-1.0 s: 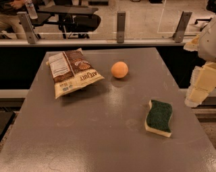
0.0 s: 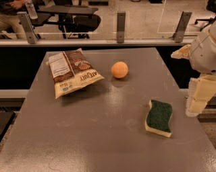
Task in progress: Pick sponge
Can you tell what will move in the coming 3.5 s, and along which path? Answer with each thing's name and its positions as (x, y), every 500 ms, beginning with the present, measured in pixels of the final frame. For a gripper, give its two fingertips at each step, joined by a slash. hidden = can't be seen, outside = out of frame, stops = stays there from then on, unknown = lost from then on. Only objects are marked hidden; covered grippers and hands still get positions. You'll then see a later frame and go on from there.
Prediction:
green and yellow sponge: (159, 118) (159, 118) (159, 118) (159, 118) (158, 118) (158, 116) (158, 108) (158, 100)
robot gripper: (171, 56)/(190, 116) (157, 71)/(188, 127) (142, 86)/(187, 139) (136, 94)/(185, 144) (139, 104)/(176, 139) (143, 112)/(168, 133) (144, 105)/(167, 124) (144, 98)/(166, 117)

